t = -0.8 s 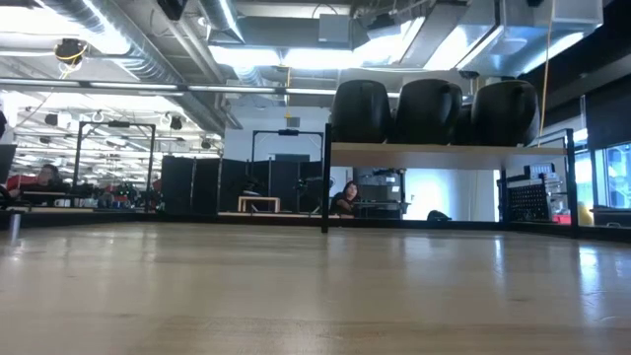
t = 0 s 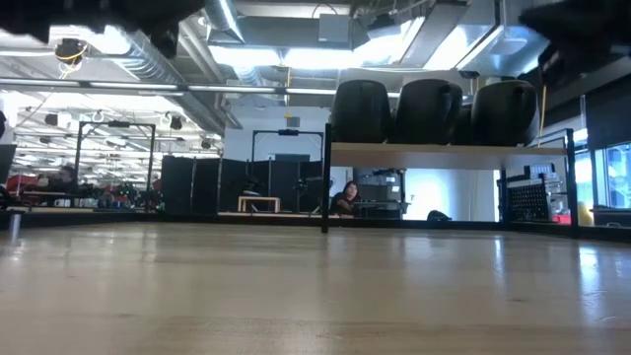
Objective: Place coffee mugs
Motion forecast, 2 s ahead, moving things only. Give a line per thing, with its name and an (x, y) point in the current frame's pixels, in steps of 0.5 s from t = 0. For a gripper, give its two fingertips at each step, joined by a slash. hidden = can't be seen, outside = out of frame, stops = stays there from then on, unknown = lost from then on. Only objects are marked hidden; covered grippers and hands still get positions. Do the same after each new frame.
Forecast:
robot's left gripper: outside (178, 28)/(176, 25) (165, 81)/(164, 79) (162, 86)/(161, 84) unknown
robot's right gripper: (524, 13)/(523, 15) (513, 70)/(511, 72) (523, 70)/(521, 72) (525, 71)/(523, 73) unknown

